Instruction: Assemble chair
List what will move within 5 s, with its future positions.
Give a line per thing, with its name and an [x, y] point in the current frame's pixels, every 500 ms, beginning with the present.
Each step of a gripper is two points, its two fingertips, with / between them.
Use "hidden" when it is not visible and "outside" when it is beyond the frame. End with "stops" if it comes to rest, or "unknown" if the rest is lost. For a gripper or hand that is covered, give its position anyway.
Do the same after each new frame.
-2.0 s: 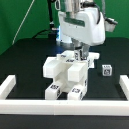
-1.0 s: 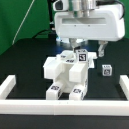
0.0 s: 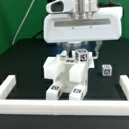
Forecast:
white chair assembly: [70, 73] [70, 73] [71, 73] [72, 73] [72, 73] [72, 73] [72, 73] [72, 73] [73, 73] stops
white tagged cube nut: [82, 56] [82, 56] [82, 56] [83, 57] [83, 57] [83, 57] [83, 57] [84, 57] [84, 57] [85, 57] [86, 57]
gripper: [72, 57]/[92, 56] [77, 56]/[87, 57] [78, 56]/[85, 58] [80, 56]/[84, 58] [75, 55]/[94, 58] [72, 58]/[95, 57] [78, 58]/[88, 58] [80, 57]/[89, 58] [82, 57]/[87, 59] [82, 56]/[89, 60] [77, 56]/[96, 58]

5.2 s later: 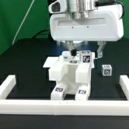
white chair assembly: [73, 74] [74, 74] [74, 74] [74, 74] [75, 74] [76, 73] [77, 74] [77, 74] [77, 74] [77, 74] [80, 73]
white tagged cube nut: [86, 57] [86, 57] [86, 57] [86, 57] [86, 57] [87, 57] [88, 58] [89, 58] [89, 58] [89, 58] [90, 58]
gripper: [75, 56]/[96, 57] [74, 60]/[97, 60] [81, 60]/[90, 60] [83, 59]/[91, 61] [85, 59]/[89, 61] [87, 59]/[88, 61] [87, 57]/[89, 63] [81, 57]/[98, 60] [79, 58]/[102, 59] [81, 58]/[98, 59] [86, 58]/[95, 59]

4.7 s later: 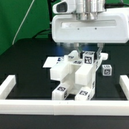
white chair assembly: [77, 74] [82, 72] stops
gripper: [84, 58]/[95, 59] [87, 58]/[95, 59] [87, 58]/[95, 59] [82, 57]/[101, 60] [90, 46]/[111, 47] [94, 44]/[114, 44] [107, 33]/[126, 33] [105, 37]/[122, 39] [102, 53]/[118, 55] [102, 57]/[117, 60] [102, 62]/[118, 66]

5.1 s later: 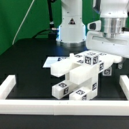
white chair assembly: [82, 73] [82, 73] [82, 73] [82, 73] [81, 73] [74, 74] [69, 74] [67, 73] [70, 70] [69, 70] [60, 71]
white tagged cube nut: [91, 58] [91, 58] [91, 58] [91, 58] [90, 59] [84, 59] [80, 59] [79, 57] [84, 53] [81, 53] [69, 54]
white tagged cube nut: [107, 70] [107, 70] [107, 70] hidden hidden hidden [88, 79] stops
gripper: [102, 63]/[117, 67] [101, 65]/[117, 70] [106, 67]/[112, 68] [109, 67]/[109, 67] [101, 66]/[107, 67] [88, 64]/[104, 67] [77, 62]/[94, 65] [76, 61]/[93, 64] [80, 60]/[97, 63] [72, 61]/[90, 63] [51, 63]/[69, 66]

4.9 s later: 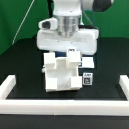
white chair assembly: [61, 71] [54, 73] [54, 73] [54, 73] [54, 73] [54, 73] [55, 73] [57, 74] [56, 76] [54, 77] [52, 76]
white tagged cube nut: [71, 54] [60, 54] [60, 54] [60, 54] [60, 54] [60, 54] [61, 54] [68, 55] [69, 56] [66, 56] [65, 56]
gripper: [57, 62]/[75, 64] [49, 63]/[67, 65] [63, 47]/[81, 48] [71, 37]/[90, 37] [61, 35]/[83, 34] [57, 36]/[80, 35] [46, 47]/[69, 47] [47, 54]/[70, 55] [40, 58]/[64, 59] [37, 59]/[61, 61] [34, 59]/[57, 60]

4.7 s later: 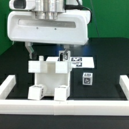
white chair assembly: [52, 77] [52, 76] [53, 75] [54, 75] [54, 74] [54, 73] [55, 70] [55, 69] [55, 69] [52, 72] [52, 73]
white tagged cube nut: [65, 56] [65, 56] [66, 56] [68, 57] [68, 56] [67, 55] [67, 53] [67, 53] [67, 53] [64, 55] [63, 57]
gripper: [35, 59]/[59, 60] [32, 58]/[54, 60] [32, 56]/[54, 58] [36, 51]/[59, 52] [32, 51]/[57, 52] [34, 59]/[58, 62] [32, 60]/[55, 62] [36, 47]/[58, 48] [40, 50]/[62, 51] [34, 60]/[56, 63] [34, 60]/[57, 62]

